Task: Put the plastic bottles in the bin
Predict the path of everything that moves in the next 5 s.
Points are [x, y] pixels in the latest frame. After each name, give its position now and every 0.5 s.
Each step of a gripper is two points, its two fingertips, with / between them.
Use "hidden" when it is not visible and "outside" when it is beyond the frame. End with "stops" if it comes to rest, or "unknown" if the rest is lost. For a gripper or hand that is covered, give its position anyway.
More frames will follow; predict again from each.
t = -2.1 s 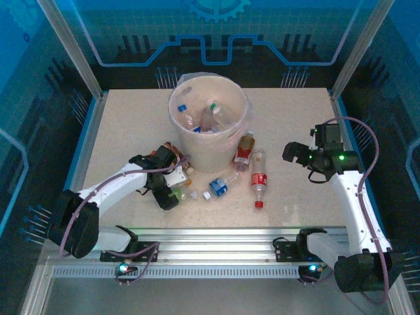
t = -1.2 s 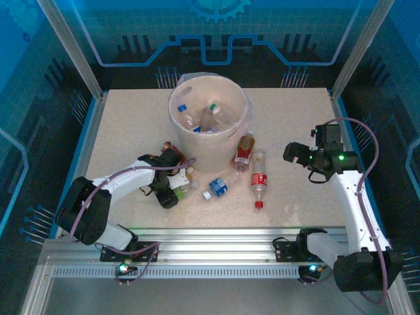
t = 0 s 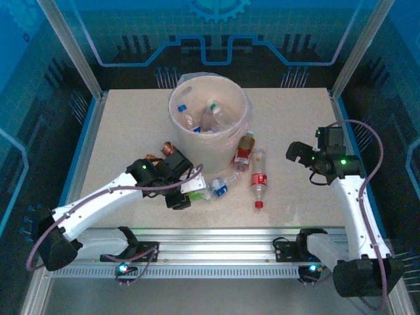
clear bottle with green label: [196, 194] [215, 162] [214, 141] [208, 122] [203, 107] [200, 110] [197, 112] stops
left gripper: [188, 201]/[187, 187] [210, 175]/[203, 157] [211, 153]/[203, 136] [207, 131]/[198, 118] [205, 113]/[194, 103] [207, 109]/[191, 98] [210, 104]/[188, 93] [206, 102]/[178, 91] [181, 109]/[144, 104] [169, 117]/[131, 120] [159, 125]/[118, 135]
right gripper: [289, 156]/[314, 158] [291, 155]/[316, 159] [290, 155]/[315, 159] [289, 156]/[314, 160] [286, 158]/[311, 161] [277, 164]/[301, 165] [268, 169]/[292, 169] [260, 174]/[283, 172] [256, 172]/[278, 171] [257, 170]/[278, 171] [259, 168]/[278, 171]

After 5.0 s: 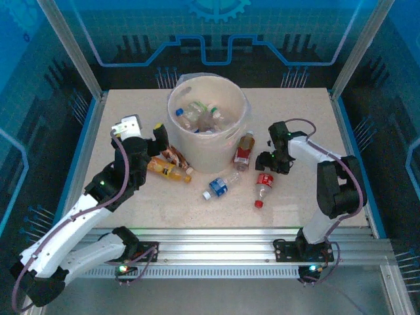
clear cola bottle with red cap: [265, 179] [270, 180] [278, 168] [283, 113] [243, 68] [233, 78] [226, 91] [218, 104] [216, 106] [213, 106] [212, 106]
left gripper: [159, 125]/[118, 135] [158, 126]/[117, 135] [157, 127]/[117, 136] [160, 127]/[120, 136] [164, 129]/[124, 136] [165, 129]/[125, 137] [165, 129]/[125, 137] [165, 129]/[125, 137] [162, 130]/[123, 139] [158, 131]/[120, 140] [157, 136]/[122, 147]
right gripper: [259, 168]/[278, 171] [263, 172]/[279, 174] [271, 158]/[287, 159] [275, 105]/[294, 104] [232, 60]/[249, 52] [222, 72]/[239, 63] [214, 88]/[231, 78] [207, 104]/[224, 93] [209, 100]/[228, 88] [211, 95]/[234, 82] [223, 103]/[247, 90]

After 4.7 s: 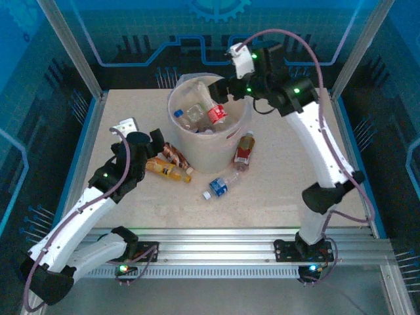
orange juice bottle: [167, 169] [167, 169] [167, 169] [167, 169] [167, 169] [166, 172] [163, 177] [152, 169] [139, 147] [150, 104] [182, 84]
left gripper: [156, 131]/[118, 141] [158, 140]/[125, 151] [160, 149]/[131, 162] [162, 156]/[139, 171] [165, 157]/[149, 177] [164, 163]/[151, 179] [162, 168]/[154, 182] [153, 161]/[143, 173] [141, 138]/[129, 150] [152, 93]/[139, 105] [187, 75]/[171, 82]
right gripper: [213, 93]/[236, 79] [233, 111]/[257, 101] [253, 128]/[277, 122] [270, 143]/[293, 140] [270, 143]/[293, 140] [269, 143]/[293, 140] [269, 144]/[293, 141] [270, 144]/[293, 142] [270, 145]/[294, 143] stops

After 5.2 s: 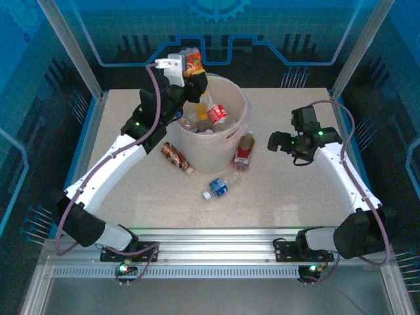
orange juice bottle: [196, 82] [200, 101] [202, 118] [209, 123] [208, 125] [209, 127] [208, 128] [204, 126] stops
left gripper: [203, 75]/[186, 79] [207, 100]/[190, 101] [210, 115]/[184, 107] [212, 108]/[182, 101] [208, 96]/[183, 92] [211, 110]/[190, 104] [208, 109]/[191, 104] [205, 105]/[183, 97] [189, 102]/[155, 99] [181, 104]/[144, 104] [179, 105]/[142, 106]
right gripper: [270, 148]/[295, 146] [270, 147]/[295, 146] [270, 147]/[295, 146] [270, 146]/[295, 146] [270, 146]/[295, 146] [268, 147]/[293, 147] [260, 151]/[283, 151] [250, 151]/[271, 151] [243, 146]/[264, 148] [240, 145]/[259, 148] [244, 148]/[263, 152]

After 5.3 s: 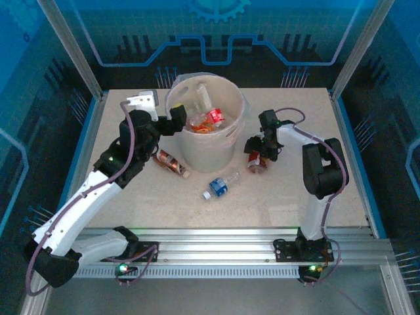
tea bottle with red and gold label: [258, 154] [261, 154] [272, 125] [248, 83] [228, 75] [219, 88] [219, 97] [222, 101] stops
left gripper: [178, 105]/[141, 106] [158, 117]/[122, 129] [148, 131]/[116, 148] [153, 138]/[122, 155] [155, 141]/[125, 158] [156, 141]/[126, 158] [156, 141]/[126, 158] [156, 141]/[126, 158] [158, 141]/[128, 159] stops
right gripper: [248, 150]/[266, 154] [252, 152]/[268, 156] [264, 122]/[280, 123] [238, 88]/[256, 82] [218, 82]/[235, 73] [210, 95]/[226, 85] [208, 101]/[226, 89] [207, 100]/[229, 87] [208, 87]/[229, 76] [204, 84]/[225, 74] [203, 88]/[223, 78]

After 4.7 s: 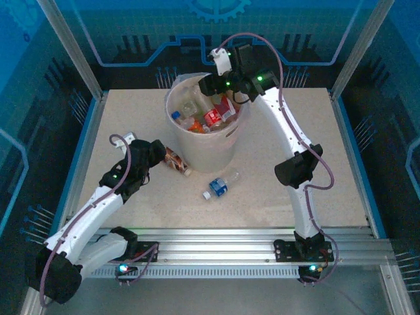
brown coffee bottle: [174, 160] [174, 160] [174, 160] [174, 160] [173, 161] [173, 162] [173, 163] [172, 163] [165, 161] [152, 146] [144, 130]
left gripper: [159, 142]/[131, 159] [160, 142]/[131, 159] [160, 142]/[131, 159] [162, 143]/[133, 160] [167, 150]/[141, 164] [171, 154]/[149, 168] [174, 154]/[156, 168] [175, 155]/[162, 168] [169, 153]/[158, 163] [155, 136]/[144, 146] [146, 119]/[134, 129]
right gripper: [202, 87]/[222, 77] [204, 89]/[224, 79] [206, 91]/[226, 81] [211, 94]/[231, 84] [227, 99]/[249, 89] [240, 106]/[265, 97] [250, 118]/[276, 111] [259, 127]/[285, 122] [261, 129]/[288, 125] [267, 137]/[293, 134] [271, 143]/[297, 142]

